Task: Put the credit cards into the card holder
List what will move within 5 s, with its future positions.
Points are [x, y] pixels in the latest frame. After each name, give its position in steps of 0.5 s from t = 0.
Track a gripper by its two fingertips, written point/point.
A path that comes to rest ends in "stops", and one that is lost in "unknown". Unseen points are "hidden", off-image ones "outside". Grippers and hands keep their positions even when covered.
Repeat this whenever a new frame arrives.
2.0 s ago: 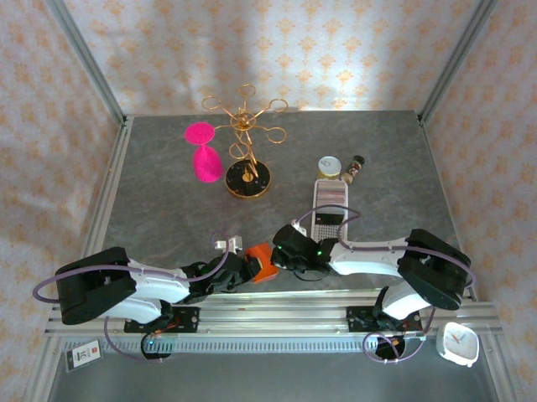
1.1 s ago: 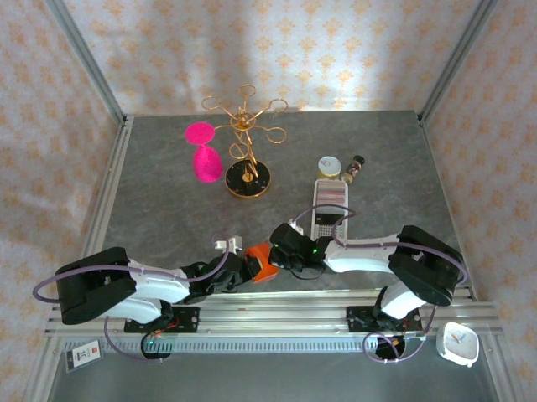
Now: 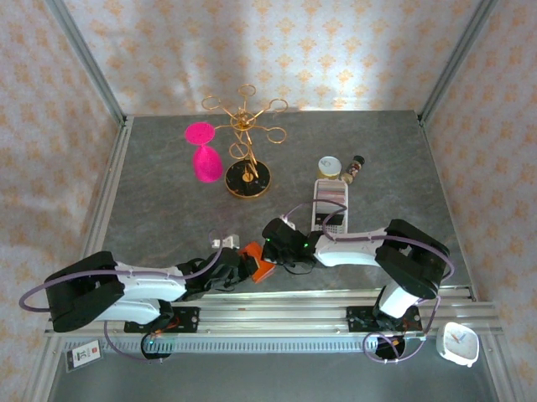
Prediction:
robot's left gripper: [257, 263]/[257, 263] [251, 254]/[252, 254] [253, 255]/[253, 255] [255, 254]/[256, 254] [255, 254]/[255, 254] [254, 254]/[254, 254] [246, 255]/[246, 255] [229, 257]/[229, 257] [230, 263]/[235, 258] [236, 262]/[242, 258] [243, 255]/[249, 253]
robot's right gripper: [266, 254]/[267, 254] [265, 254]/[266, 254] [265, 253]/[266, 253] [266, 250]/[266, 250] [265, 251]/[266, 251] [266, 252]/[266, 252] [262, 253]/[262, 253] [262, 253]/[262, 253] [260, 250]/[261, 250] [253, 250]/[260, 250] [263, 242]/[272, 242]

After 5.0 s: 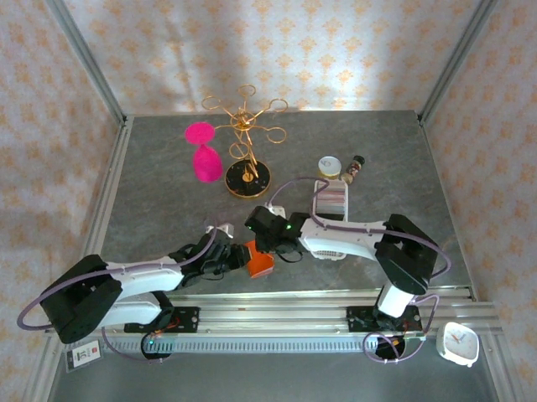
robot's left gripper: [243, 255]/[249, 253] [244, 255]/[250, 254] [244, 255]/[249, 254] [244, 255]/[249, 254] [244, 255]/[249, 254] [244, 255]/[250, 254] [244, 255]/[250, 254] [245, 255]/[249, 254] [236, 251]/[244, 250] [177, 214]/[203, 200] [122, 227]/[147, 204]
robot's right gripper: [262, 242]/[272, 242] [267, 250]/[272, 250] [267, 249]/[271, 249] [266, 248]/[270, 248] [268, 248]/[269, 248] [266, 248]/[266, 248] [264, 250]/[265, 250] [265, 253]/[265, 253] [263, 253]/[267, 253] [306, 181]/[326, 190] [377, 199]/[405, 213]

